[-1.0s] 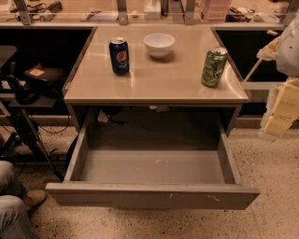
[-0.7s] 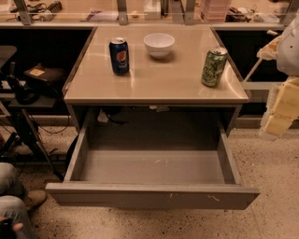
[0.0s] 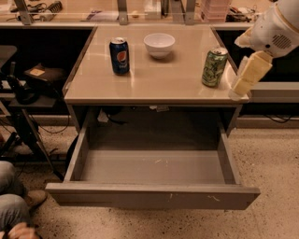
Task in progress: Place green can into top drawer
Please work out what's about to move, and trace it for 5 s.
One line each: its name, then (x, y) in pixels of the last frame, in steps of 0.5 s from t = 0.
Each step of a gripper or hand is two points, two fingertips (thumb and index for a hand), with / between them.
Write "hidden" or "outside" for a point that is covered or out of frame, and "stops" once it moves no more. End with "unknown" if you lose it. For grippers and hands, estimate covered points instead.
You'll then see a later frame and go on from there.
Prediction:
green can: (214, 67) (214, 67) (214, 67) (214, 67) (214, 67) (214, 67) (214, 66) (214, 66) (214, 66) (222, 62) (250, 50)
robot gripper with yellow fingers: (235, 97)/(234, 83) (221, 73)/(222, 62) (217, 70)/(218, 60) (207, 65)/(209, 54) (203, 63)/(205, 53) (206, 71)/(207, 60) (207, 72)/(208, 63) (207, 69)/(208, 63) (206, 69)/(208, 63) (213, 63)/(216, 58) (239, 49)/(243, 43)
human hand: (25, 225)/(34, 231) outside (28, 228)/(14, 213) outside outside outside outside outside outside outside outside

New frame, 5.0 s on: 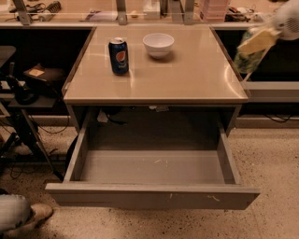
green can: (250, 50) (263, 42) (276, 35) (282, 36) (276, 81) (264, 125) (237, 138) (226, 144) (209, 155) (199, 162) (199, 162)
robot gripper with yellow fingers: (239, 49)/(243, 43) (253, 36)/(257, 31) (267, 23)/(270, 19) (269, 25)/(274, 22) (258, 79)/(264, 72) (245, 125)/(251, 117) (221, 137)/(225, 131) (211, 144)/(215, 137) (196, 156)/(200, 149) (187, 162)/(192, 155) (187, 162)/(192, 155)

